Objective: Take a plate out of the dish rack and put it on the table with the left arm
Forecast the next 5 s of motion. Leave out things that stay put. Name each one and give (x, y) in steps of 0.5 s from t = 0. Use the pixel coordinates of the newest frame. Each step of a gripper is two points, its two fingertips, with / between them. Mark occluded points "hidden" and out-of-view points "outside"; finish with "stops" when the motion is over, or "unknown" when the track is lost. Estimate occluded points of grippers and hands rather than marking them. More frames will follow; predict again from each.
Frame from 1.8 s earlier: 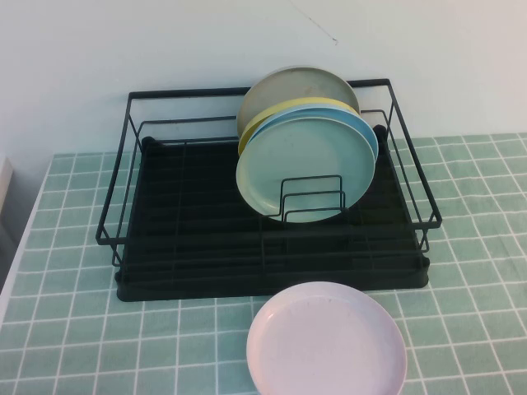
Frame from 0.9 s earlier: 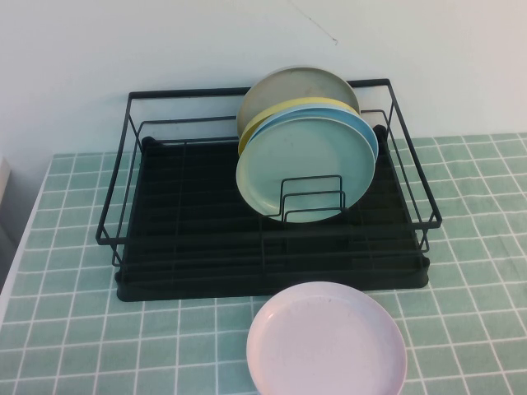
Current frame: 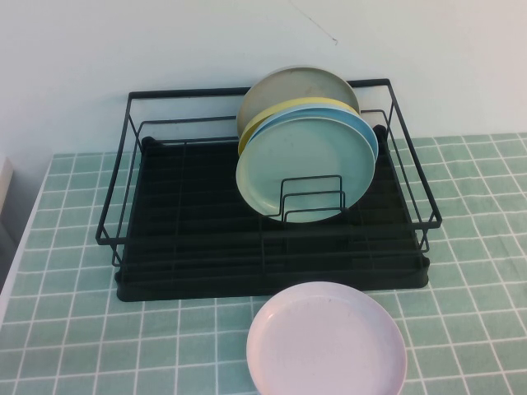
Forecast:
robot's left gripper: outside outside outside outside (70, 150)/(70, 150) (205, 156)/(205, 156) (220, 134)/(239, 150) (250, 152)/(267, 172) (248, 155)/(265, 175) (246, 133)/(264, 153) (241, 144)/(261, 162)

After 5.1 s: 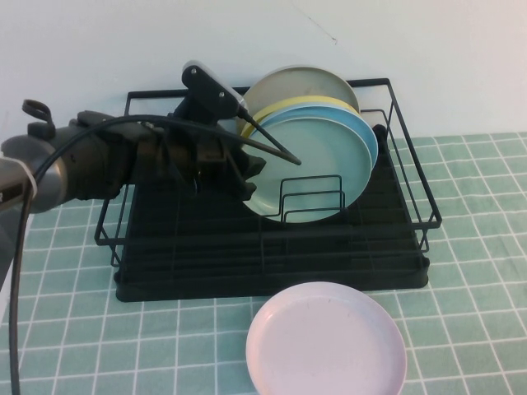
pale green plate: (303, 170) (313, 172) (314, 142) (308, 196) (302, 251) (303, 292) (332, 326) (328, 338) (326, 346) stops
blue plate: (310, 157) (323, 151) stops
robot's left gripper: (243, 148)/(262, 164) (257, 159)/(262, 162) (255, 128)/(258, 131) (263, 123)/(265, 125) (220, 250)/(222, 250) (228, 304)/(231, 303) (260, 340)/(262, 339) (244, 351)/(273, 345) (181, 295)/(210, 303) (61, 316)/(61, 316) (28, 360)/(29, 360)

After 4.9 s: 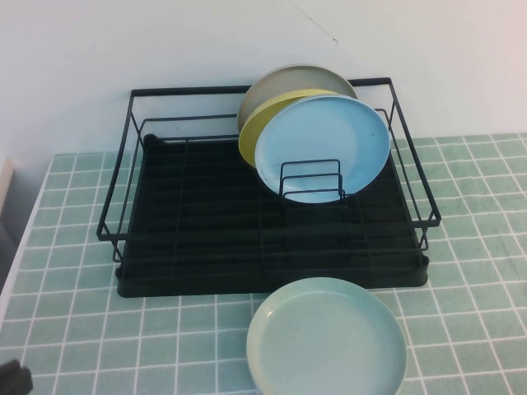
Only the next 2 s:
robot's left gripper: (15, 376)/(15, 376) outside outside outside outside

